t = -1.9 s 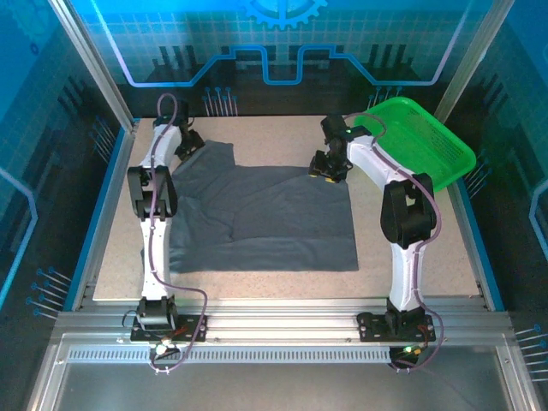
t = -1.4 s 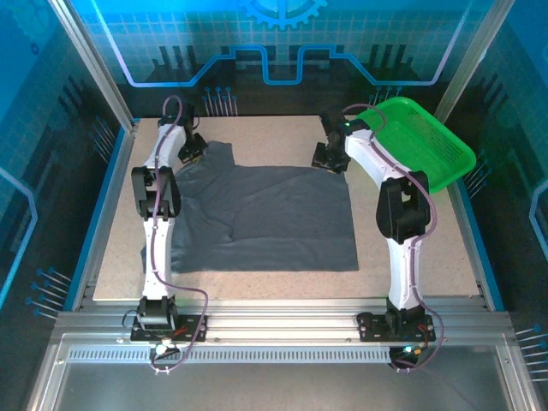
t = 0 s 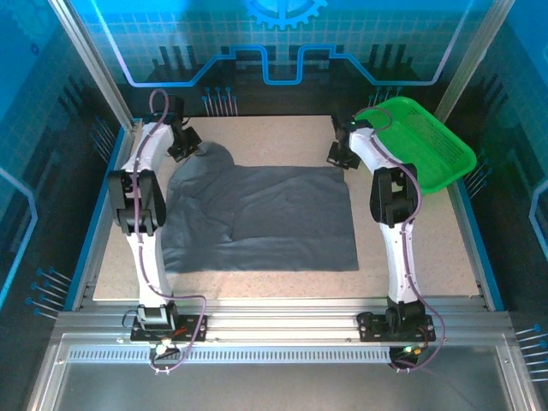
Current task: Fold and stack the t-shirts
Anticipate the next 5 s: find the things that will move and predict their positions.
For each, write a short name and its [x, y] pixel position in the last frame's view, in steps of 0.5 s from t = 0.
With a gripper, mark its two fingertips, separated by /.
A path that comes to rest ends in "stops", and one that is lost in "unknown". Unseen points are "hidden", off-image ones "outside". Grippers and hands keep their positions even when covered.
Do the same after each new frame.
dark gray t-shirt: [253, 215] [253, 218] [255, 230] [255, 233] stops
robot's left gripper: [189, 150]/[189, 150] [181, 159]/[181, 159] [169, 205]/[169, 205] [160, 224]/[160, 224] [152, 228]/[152, 228] [152, 238]/[152, 238] [153, 239]/[153, 239] [154, 239]/[154, 239] [154, 239]/[154, 239] [154, 240]/[154, 240] [149, 237]/[163, 226]
robot's right gripper: [344, 163]/[344, 163] [346, 156]/[346, 156] [353, 190]/[353, 190] [352, 209]/[352, 209] [358, 213]/[358, 213] [357, 221]/[364, 222] [342, 219]/[353, 223] [349, 229]/[356, 238] [355, 229]/[355, 229] [358, 223]/[358, 223] [352, 210]/[357, 214]

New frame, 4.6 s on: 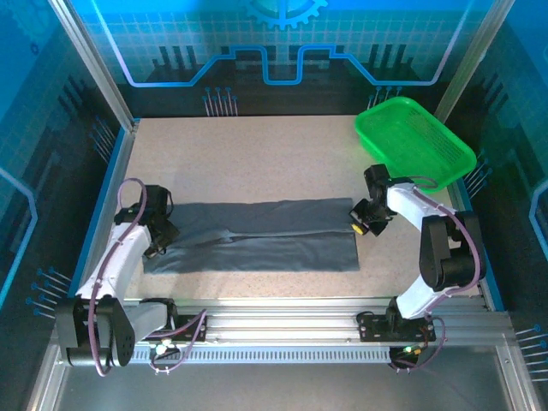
dark gray t-shirt: [255, 236] [256, 237] [256, 237] [257, 236] [257, 234] [258, 232] [259, 223] [260, 218] stops
robot's left gripper: [155, 241]/[155, 241] [150, 222]/[162, 211] [154, 210]/[166, 199] [158, 209]/[167, 202] [160, 206]/[161, 206] [152, 203]/[152, 203] [154, 195]/[155, 195] [146, 197]/[157, 184] [183, 209]/[196, 201] [194, 211]/[198, 209] [200, 217]/[200, 217]
robot's right gripper: [360, 227]/[360, 227] [338, 205]/[344, 209] [329, 209]/[335, 212] [332, 210]/[338, 212] [333, 210]/[339, 213] [336, 207]/[342, 209] [334, 188]/[340, 191] [323, 167]/[337, 172] [290, 176]/[302, 181] stops

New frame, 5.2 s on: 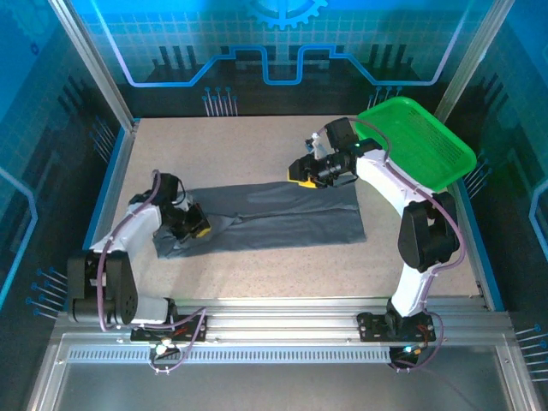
robot's left gripper: [205, 229]/[205, 228] [211, 252]/[220, 244] [209, 232]/[220, 225] [202, 233]/[219, 223] [215, 232]/[222, 224] [234, 239]/[239, 233] [200, 243]/[209, 232] [171, 252]/[182, 240] [180, 238]/[188, 227] [174, 265]/[184, 253] [155, 230]/[164, 220]
robot's right gripper: [289, 175]/[300, 181] [292, 185]/[303, 190] [293, 185]/[304, 190] [293, 188]/[304, 193] [291, 189]/[302, 194] [292, 190]/[303, 195] [292, 190]/[303, 195] [288, 193]/[299, 197] stops

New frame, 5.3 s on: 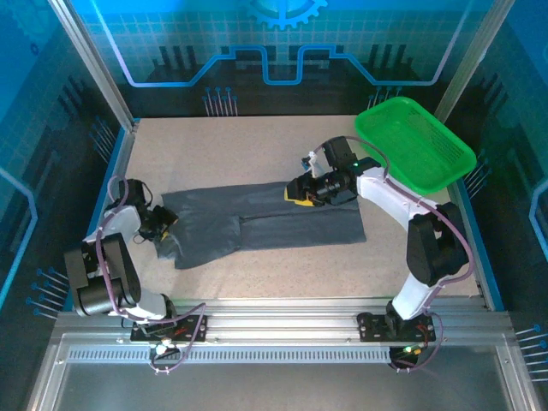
dark gray t-shirt: [259, 220] [259, 220] [259, 220] [259, 218] [259, 218] [259, 218] [262, 216] [276, 206] [284, 201] stops
robot's left gripper: [161, 231]/[170, 222] [167, 228]/[172, 223] [169, 231]/[170, 231] [159, 210]/[160, 210] [157, 211]/[161, 208] [161, 208]/[167, 202] [198, 219]/[202, 214] [240, 152]/[245, 146] [267, 139]/[275, 128] [242, 232]/[255, 222] [250, 279]/[261, 272]
robot's right gripper: [286, 194]/[296, 199] [286, 194]/[296, 199] [286, 195]/[296, 199] [286, 195]/[296, 199] [291, 195]/[301, 200] [330, 189]/[338, 191] [339, 200]/[346, 200] [320, 252]/[328, 252] [294, 243]/[305, 247] [328, 262]/[344, 266] [331, 266]/[336, 268]

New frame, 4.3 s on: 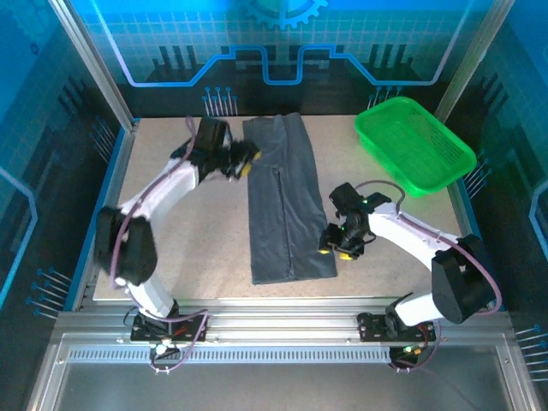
dark gray t-shirt: [285, 201] [285, 201] [284, 202] [282, 206] [281, 189] [280, 177] [279, 176] [279, 176] [279, 176] [281, 191] [282, 204]
robot's left gripper: [246, 165]/[256, 154] [244, 276]/[259, 267] [256, 277]/[256, 277] [250, 284]/[250, 284] [251, 200]/[251, 200] [246, 172]/[246, 172] [241, 170]/[249, 161] [234, 224]/[243, 210] [240, 228]/[243, 223] [244, 224]/[244, 223] [238, 242]/[238, 242]
robot's right gripper: [325, 248]/[340, 253] [328, 266]/[337, 268] [328, 268]/[328, 268] [322, 279]/[322, 279] [315, 203]/[315, 203] [310, 171]/[310, 171] [309, 162]/[320, 170] [321, 200]/[334, 209] [310, 214]/[318, 222] [311, 215]/[311, 215] [315, 245]/[315, 246]

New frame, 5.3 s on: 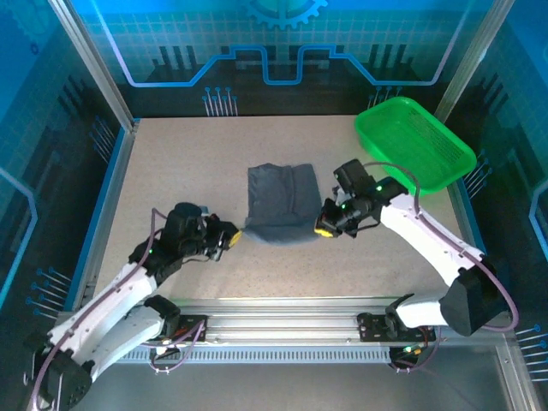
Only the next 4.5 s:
dark gray t-shirt: [283, 205] [286, 186] [286, 186] [273, 180] [233, 164] [193, 148] [170, 139] stops
robot's left gripper: [237, 227]/[237, 227] [246, 153]/[246, 151] [253, 180]/[261, 166] [301, 212]/[306, 197] [299, 193]/[299, 193] [212, 167]/[212, 166] [185, 155]/[185, 155] [175, 169]/[188, 147] [162, 184]/[186, 162] [150, 225]/[182, 219]
robot's right gripper: [319, 227]/[319, 227] [313, 154]/[318, 159] [325, 160]/[337, 170] [334, 190]/[344, 201] [344, 192]/[353, 203] [339, 190]/[348, 201] [327, 182]/[337, 193] [324, 150]/[338, 169] [345, 137]/[366, 156] [377, 210]/[408, 217]

